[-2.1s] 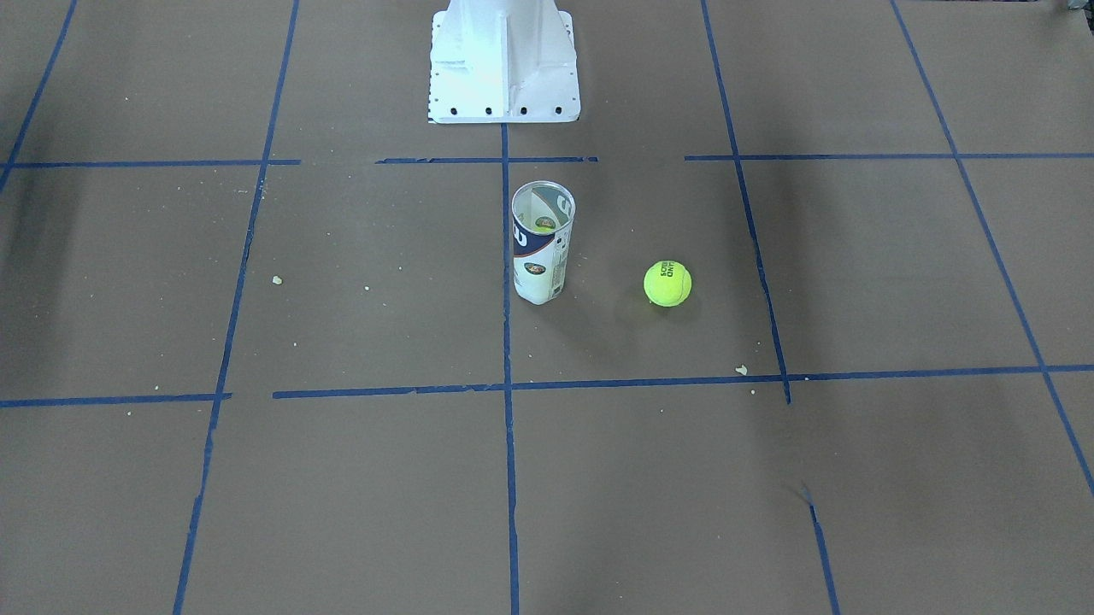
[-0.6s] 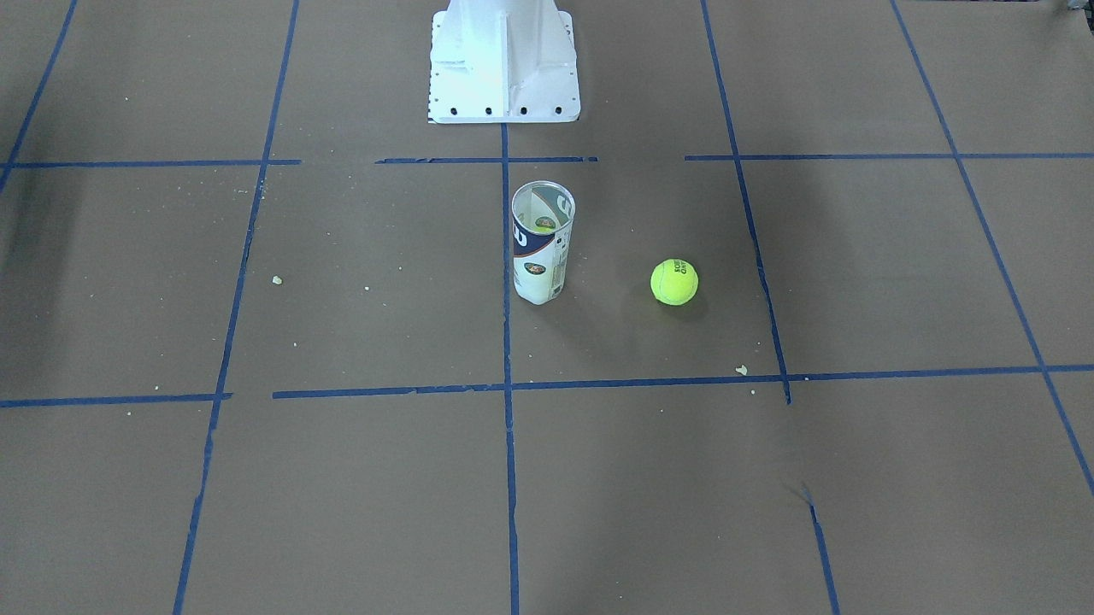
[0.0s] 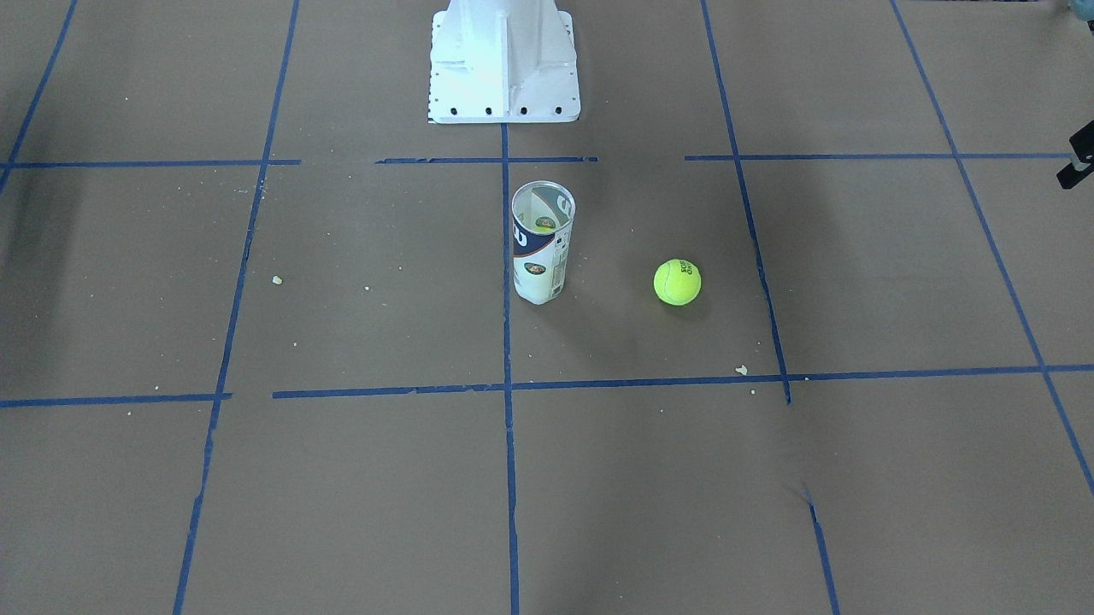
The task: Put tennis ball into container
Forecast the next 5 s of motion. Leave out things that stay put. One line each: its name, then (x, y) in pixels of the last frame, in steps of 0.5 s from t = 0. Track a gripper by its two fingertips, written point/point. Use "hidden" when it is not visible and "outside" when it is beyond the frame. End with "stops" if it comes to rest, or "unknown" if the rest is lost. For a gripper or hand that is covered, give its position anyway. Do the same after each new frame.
yellow-green tennis ball: (677, 282) (677, 282) (677, 282) (677, 282) (677, 282) (677, 282) (678, 282) (684, 278) (699, 244) (728, 168) (664, 153)
black two-finger gripper: (1065, 184)/(1092, 190) (956, 204)/(1018, 209) (834, 221)/(908, 226) (723, 237)/(793, 242) (695, 252)/(758, 258) (668, 267)/(724, 274) (654, 281)/(702, 288) (660, 277)/(708, 283) (674, 243)/(726, 246) (698, 169)/(760, 167) (634, 156)/(695, 151)

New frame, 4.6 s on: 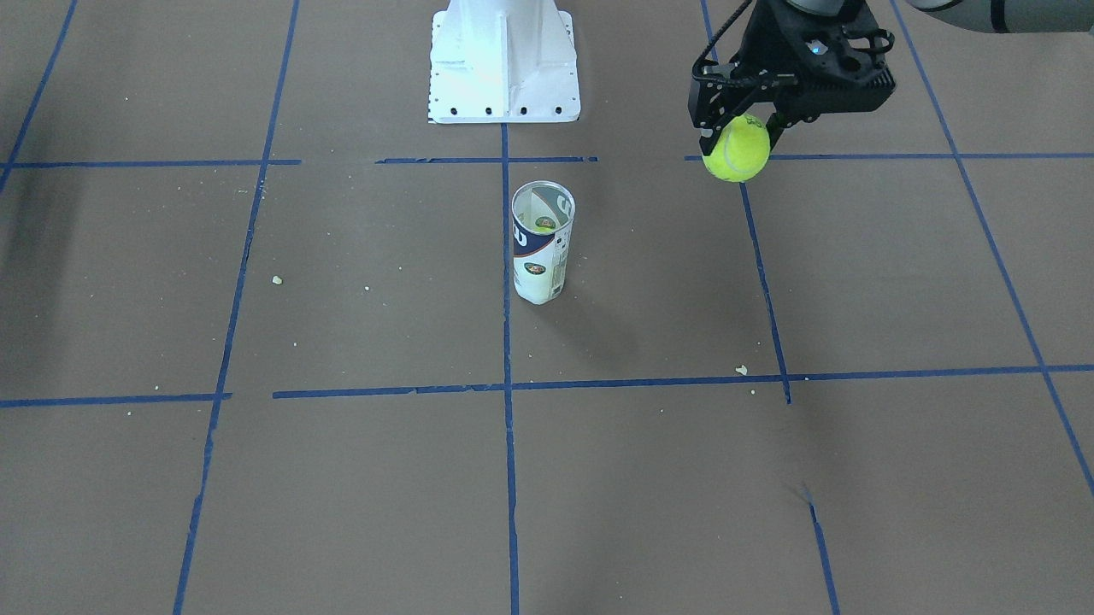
yellow-green tennis ball: (735, 149) (640, 155) (571, 164) (561, 180) (551, 196) (544, 210) stops
black two-finger gripper: (704, 150)/(769, 147) (611, 157)/(671, 152) (543, 165)/(601, 160) (531, 175)/(592, 173) (519, 184)/(584, 186) (516, 185)/(586, 190) (544, 160)/(623, 162) (695, 198)/(782, 207) (861, 241)/(940, 254) (1016, 272)/(1063, 286) outside

